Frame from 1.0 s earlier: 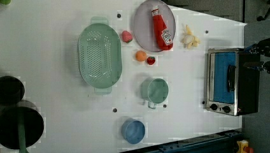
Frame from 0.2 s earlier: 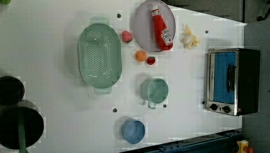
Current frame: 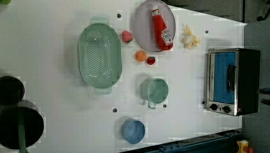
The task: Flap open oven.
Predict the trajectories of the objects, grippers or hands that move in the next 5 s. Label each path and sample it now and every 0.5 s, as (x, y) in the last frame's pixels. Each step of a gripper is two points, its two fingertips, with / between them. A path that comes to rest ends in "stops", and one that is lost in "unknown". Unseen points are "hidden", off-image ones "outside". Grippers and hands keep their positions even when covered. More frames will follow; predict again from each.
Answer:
blue oven door with black handle: (224, 78) (224, 78) (224, 78) (224, 78) (224, 78) (224, 78) (224, 78) (220, 78) (214, 77) (208, 77) (203, 77)
robot gripper: (259, 91)/(261, 101) (247, 94)/(248, 98) (247, 91)/(248, 94) (251, 82)/(252, 85) (242, 83)/(242, 85) (234, 82)/(234, 84) (231, 81)/(231, 83) (224, 80)/(224, 82) (214, 79)/(214, 81) (202, 79)/(202, 81) (189, 76)/(189, 78)

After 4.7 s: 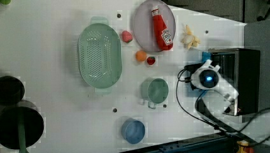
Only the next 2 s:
robot gripper: (194, 79)/(194, 81) (185, 73)/(185, 76) (188, 68)/(189, 71) (212, 69)/(214, 72) (226, 74)/(227, 76)

